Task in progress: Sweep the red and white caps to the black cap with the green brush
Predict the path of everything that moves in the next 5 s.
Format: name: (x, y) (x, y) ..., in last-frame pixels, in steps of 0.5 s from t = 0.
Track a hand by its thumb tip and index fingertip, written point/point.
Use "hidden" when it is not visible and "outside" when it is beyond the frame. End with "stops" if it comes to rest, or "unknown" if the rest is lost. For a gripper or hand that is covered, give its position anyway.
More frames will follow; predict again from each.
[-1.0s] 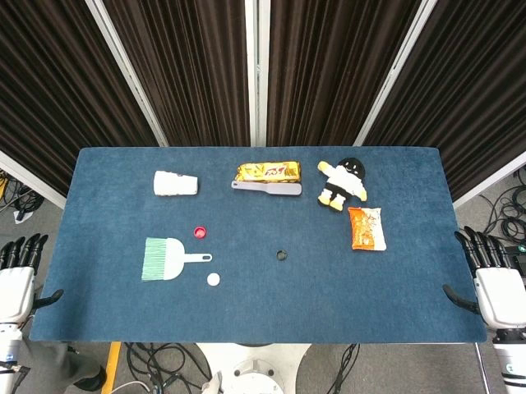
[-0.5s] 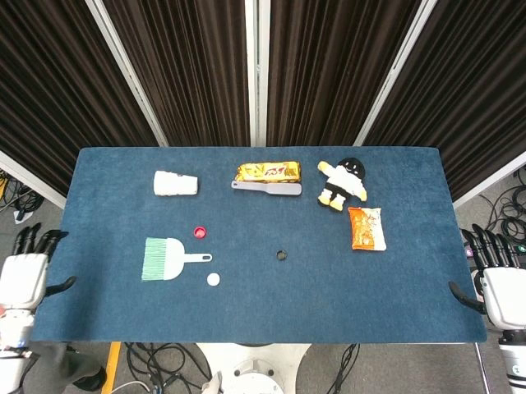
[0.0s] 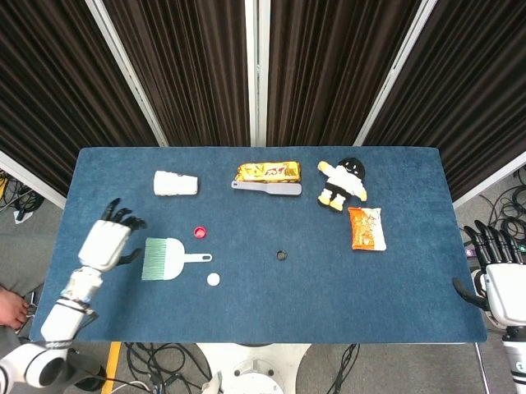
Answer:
green brush: (171, 259) (171, 259) (171, 259) (171, 259) (172, 258) (173, 255) (179, 250) (182, 224) (207, 229) (245, 245) (266, 258)
left robot hand: (140, 250)/(145, 225) (178, 260)/(187, 236) (189, 256)/(198, 243) (190, 256)/(198, 244) (191, 257)/(199, 244) (192, 257)/(200, 243) (193, 253)/(201, 235) (192, 222)/(194, 207) (217, 229)/(220, 213) (257, 247)/(262, 232) (279, 261)/(284, 246)
right robot hand: (455, 279)/(465, 227) (455, 279)/(467, 227) (457, 280)/(470, 228) (458, 280)/(472, 228) (459, 280)/(473, 228) (459, 281)/(474, 229) (462, 281)/(477, 230) (466, 283)/(481, 231) (469, 285)/(486, 233) (474, 287)/(492, 235) (476, 287)/(495, 235)

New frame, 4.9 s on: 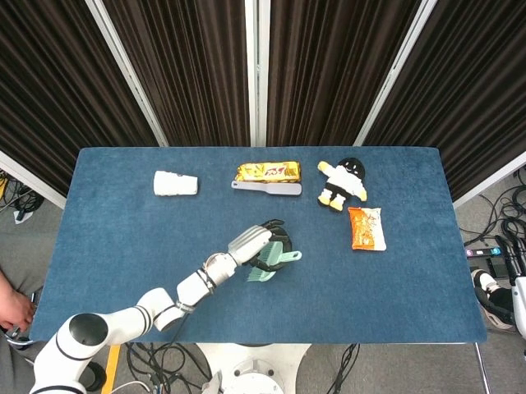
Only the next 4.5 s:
green brush: (270, 260) (237, 241) (208, 255) (204, 266) (212, 273) (239, 268) (265, 261) (279, 255) (240, 233) (195, 244)
white cap: hidden (214, 279) (214, 279) (214, 279) hidden hidden hidden hidden (268, 263) (268, 263)
left robot hand: (284, 264)/(289, 250) (248, 240)/(250, 224) (218, 253)/(220, 237) (215, 265)/(216, 249) (222, 272)/(223, 257) (251, 267)/(252, 253) (278, 262)/(280, 247) (292, 257)/(295, 242) (253, 236)/(257, 219) (208, 254)/(217, 236)
right robot hand: (477, 288)/(496, 236) (469, 281)/(485, 230) (463, 274)/(474, 222) (463, 273)/(473, 219) (465, 273)/(475, 220) (468, 275)/(479, 222) (472, 276)/(486, 224) (476, 279)/(494, 225) (472, 276)/(487, 224) (465, 277)/(478, 225)

